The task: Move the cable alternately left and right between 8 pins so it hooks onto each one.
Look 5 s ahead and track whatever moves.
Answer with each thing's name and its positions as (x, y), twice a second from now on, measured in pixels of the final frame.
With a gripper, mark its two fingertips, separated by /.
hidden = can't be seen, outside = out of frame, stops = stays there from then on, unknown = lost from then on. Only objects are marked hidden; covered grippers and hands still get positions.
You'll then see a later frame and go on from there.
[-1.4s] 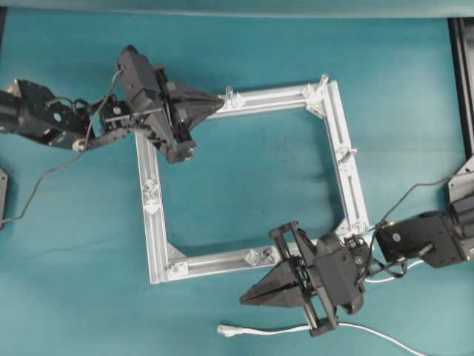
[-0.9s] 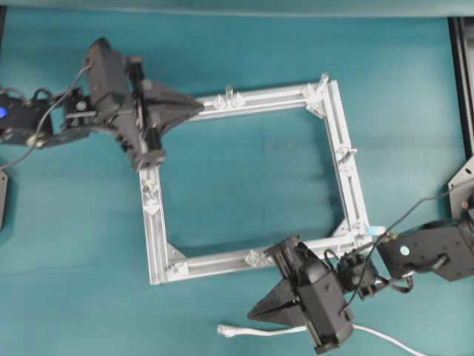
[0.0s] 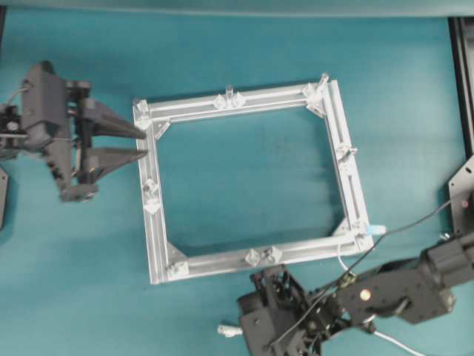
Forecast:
white cable: (378, 334) (380, 333) (383, 333) (385, 332) (403, 322) (422, 312) (402, 303) (382, 295) (375, 290) (372, 289) (362, 287)
left gripper: (146, 134)/(147, 153) (115, 141)/(116, 161) (84, 148)/(85, 170) (54, 154)/(54, 179) stops
right gripper: (246, 321)/(248, 342) (245, 323)/(246, 339) (244, 326)/(245, 337) (244, 328)/(243, 335) (288, 298)/(287, 304) (332, 268)/(332, 273) (304, 236)/(302, 240) (269, 211)/(266, 215) (235, 224)/(233, 229) (222, 263)/(221, 268) (211, 301)/(209, 307)

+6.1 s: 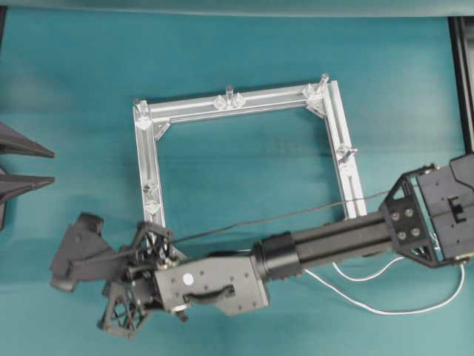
white cable: (333, 280) (325, 275) (316, 270) (306, 265) (296, 260) (288, 256) (279, 254) (265, 251) (252, 251) (244, 251) (238, 250)
right gripper: (154, 275)/(152, 280) (151, 249)/(149, 254) (168, 226)/(165, 231) (187, 202)/(184, 207) (175, 171)/(172, 175) (149, 160)/(146, 164) (130, 157)/(127, 162) (125, 132)/(122, 137) (130, 103)/(127, 107) (142, 91)/(138, 94) (160, 102)/(156, 106)

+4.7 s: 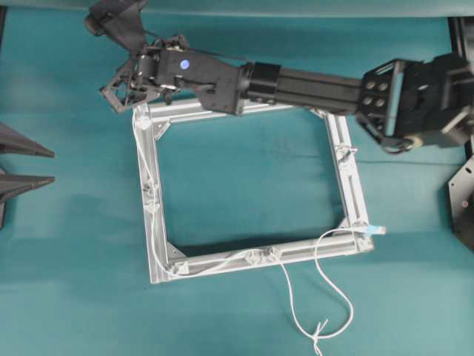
white cable: (243, 251) (234, 248) (223, 239) (216, 230) (210, 222) (208, 214) (209, 200) (211, 185) (213, 180) (215, 177) (216, 177)
right gripper: (150, 91)/(146, 95) (169, 111)/(165, 115) (191, 134)/(187, 138) (212, 147)/(209, 151) (238, 156)/(234, 160) (272, 149)/(268, 153) (307, 130)/(304, 134) (343, 109)/(339, 113) (355, 91)/(352, 95) (353, 68)/(349, 70) (353, 79)/(350, 82)

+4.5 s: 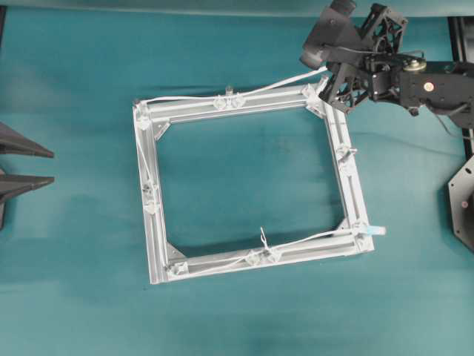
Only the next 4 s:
right gripper: (353, 67)/(349, 70) (353, 79)/(350, 82) (354, 89)/(351, 93) (355, 95)/(353, 99) (353, 96)/(353, 102) (348, 98)/(350, 114) (344, 96)/(345, 112) (339, 95)/(335, 111) (334, 94)/(324, 111)

